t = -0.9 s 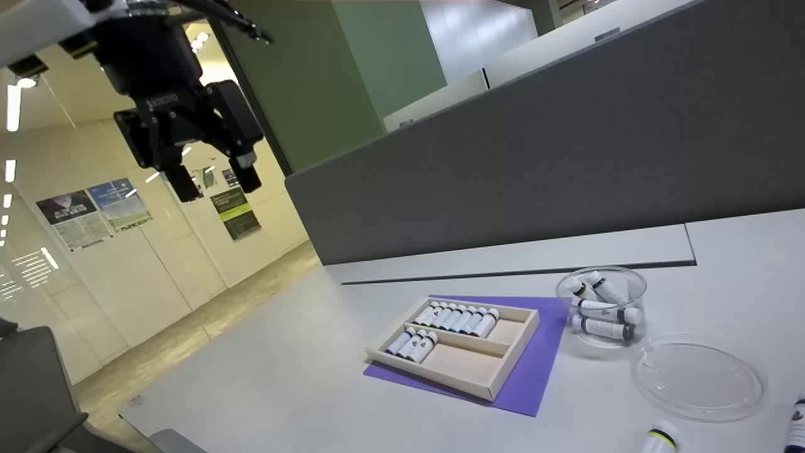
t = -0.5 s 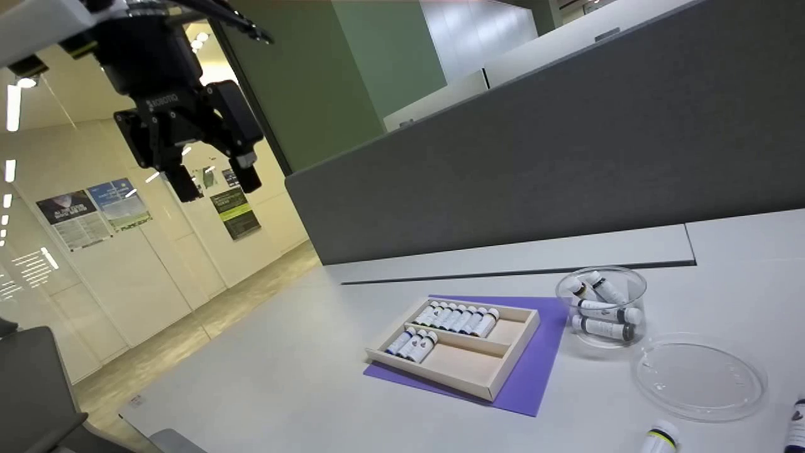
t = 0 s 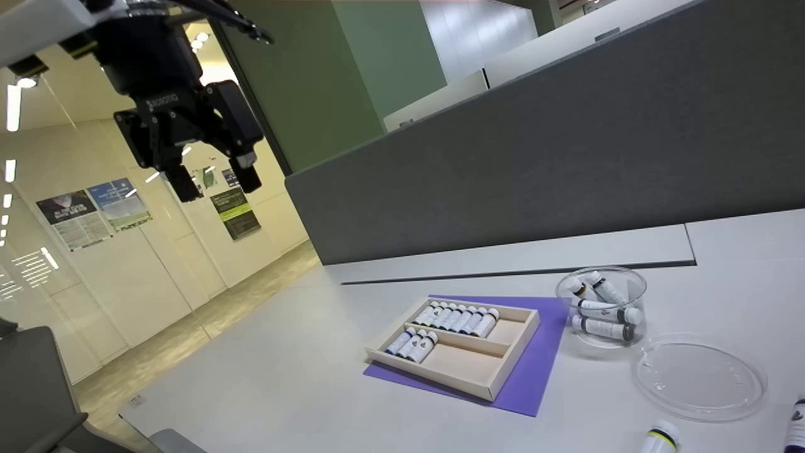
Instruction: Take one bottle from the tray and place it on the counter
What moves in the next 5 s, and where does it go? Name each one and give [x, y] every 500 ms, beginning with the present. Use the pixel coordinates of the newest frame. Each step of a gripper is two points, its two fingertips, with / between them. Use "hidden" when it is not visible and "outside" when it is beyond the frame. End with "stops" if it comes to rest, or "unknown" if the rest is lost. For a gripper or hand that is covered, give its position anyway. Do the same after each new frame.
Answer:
gripper: [253, 187]/[195, 196] [319, 187]/[264, 197] [423, 230]/[370, 235] [437, 279]/[391, 279] [435, 290]/[391, 289] [450, 321]/[404, 317] [467, 354]/[422, 347] [463, 353]/[418, 346] [453, 351]/[410, 344] [453, 356]/[410, 349] [445, 360]/[419, 355]

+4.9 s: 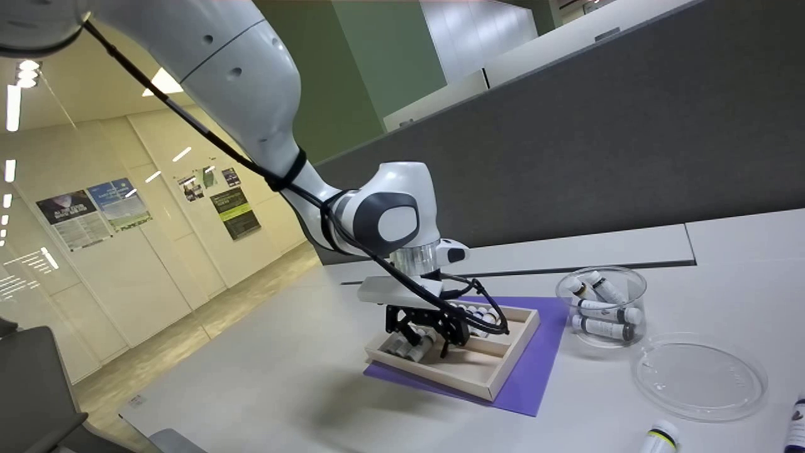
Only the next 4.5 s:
small white bottle: [423, 347] [423, 347] [423, 347] [426, 340] [431, 331] [467, 340] [513, 356] [540, 381] [563, 407] [587, 434]
gripper: [446, 359]/[417, 354] [449, 358]/[408, 351] [449, 372]/[411, 363] [440, 368]/[426, 365] [439, 349]/[439, 349] [448, 333]/[448, 333] [518, 367]/[518, 367] [577, 434]/[577, 434] [617, 438]/[585, 423] [641, 382]/[568, 358]

